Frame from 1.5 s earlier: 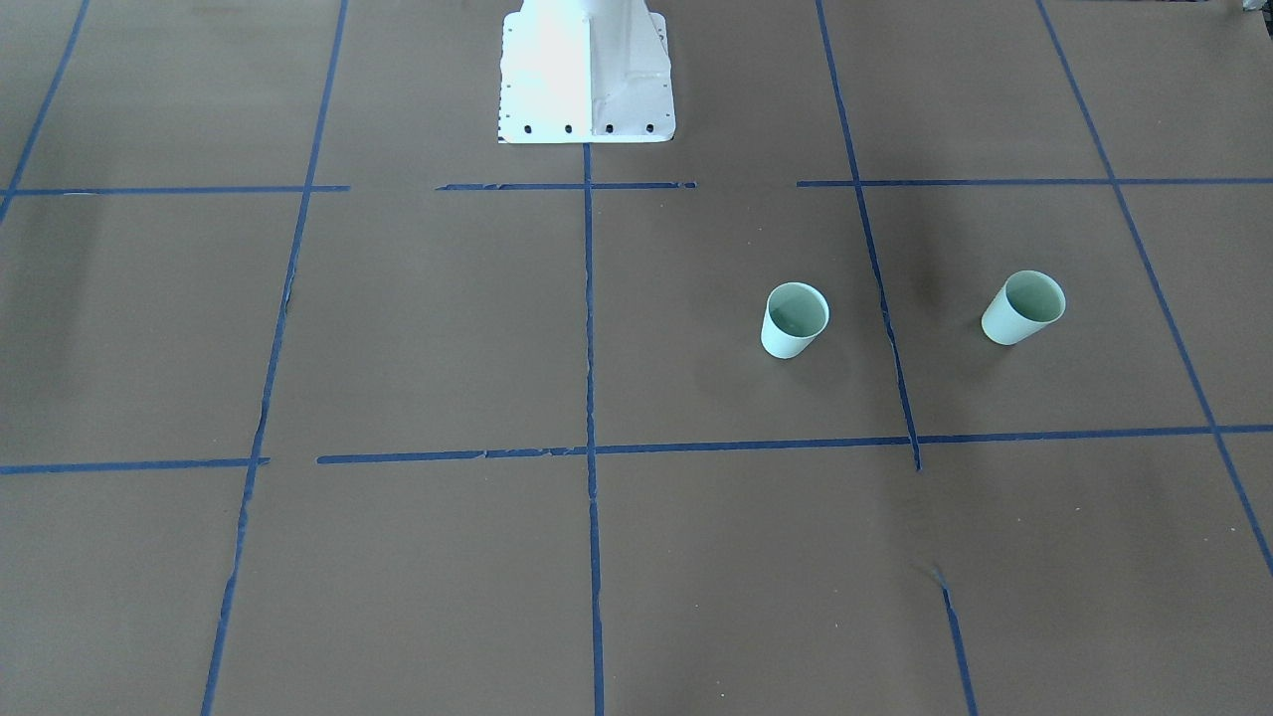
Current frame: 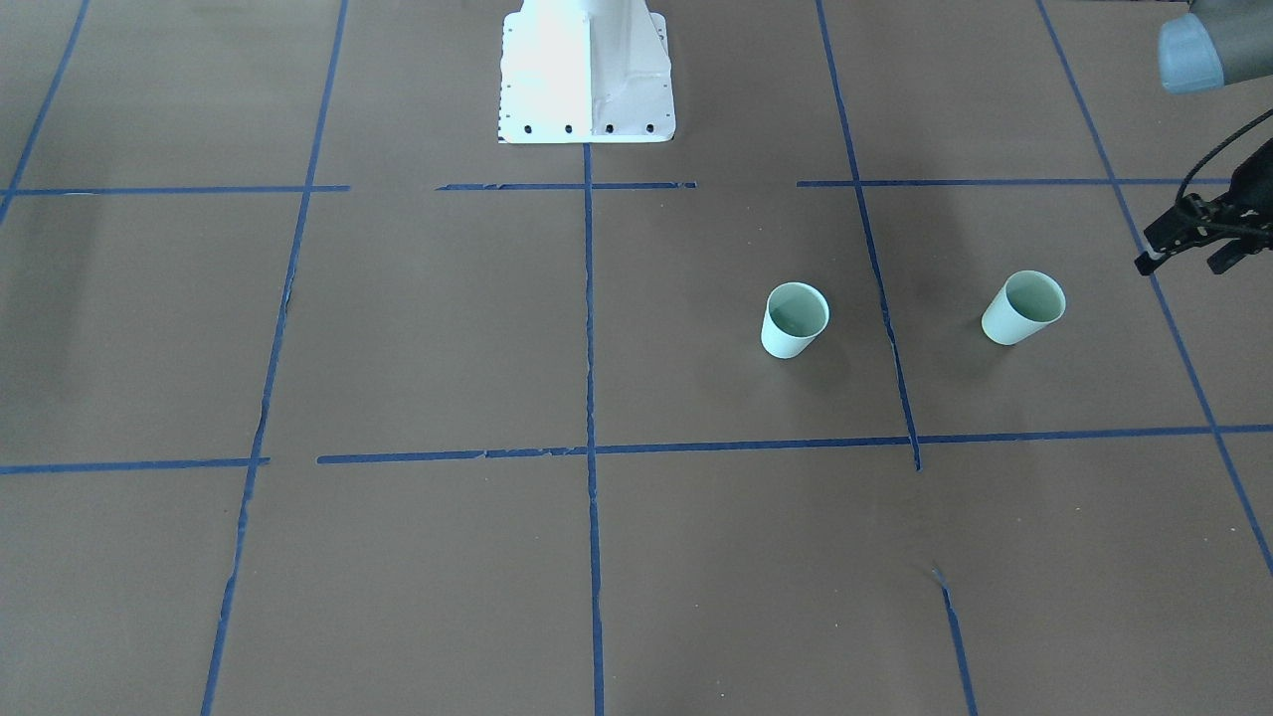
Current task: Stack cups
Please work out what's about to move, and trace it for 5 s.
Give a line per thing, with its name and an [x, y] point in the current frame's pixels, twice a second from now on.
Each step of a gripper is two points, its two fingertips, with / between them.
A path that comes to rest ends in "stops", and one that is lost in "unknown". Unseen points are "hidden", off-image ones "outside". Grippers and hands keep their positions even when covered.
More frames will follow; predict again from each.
mint green cup: [1022, 308] [1022, 308] [1022, 308] [1022, 308] [1022, 308] [1021, 265] [986, 242] [917, 248] [826, 275] [819, 285] [816, 295]
robot's left gripper: [1211, 272]/[1143, 272] [1127, 286]/[1068, 289] [1086, 299]/[1028, 302] [1072, 306]/[1017, 309] [1040, 311]/[1033, 312] [1037, 269]/[1035, 269] [1040, 235]/[1038, 235] [900, 241]/[898, 241] [842, 272]/[840, 272] [838, 280]/[836, 281] [836, 293]/[834, 294]

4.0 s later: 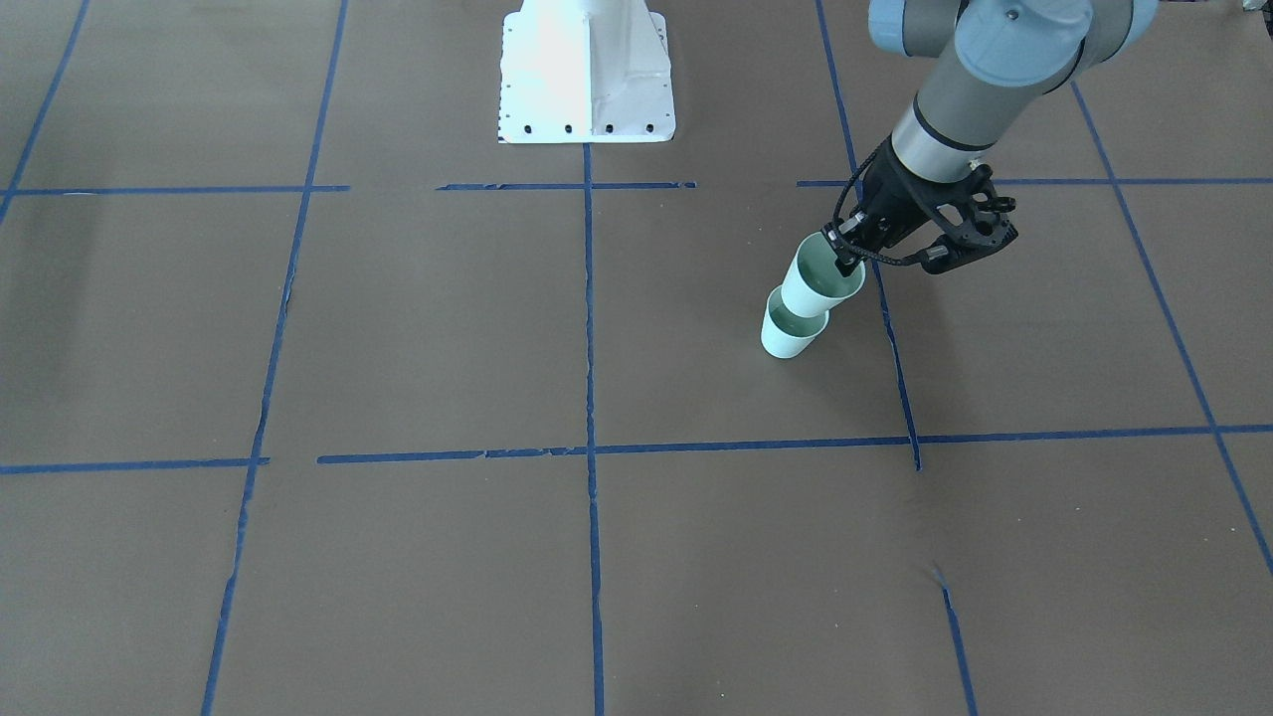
mint green cup: [821, 276] [819, 286] [816, 295] [809, 301] [802, 307] stops
robot's left gripper: [841, 272]/[839, 273] [838, 281]/[836, 282] [835, 293]/[834, 294] [846, 289]/[821, 297] [896, 273]/[830, 289] [1097, 313]/[1011, 315] outside outside outside stops

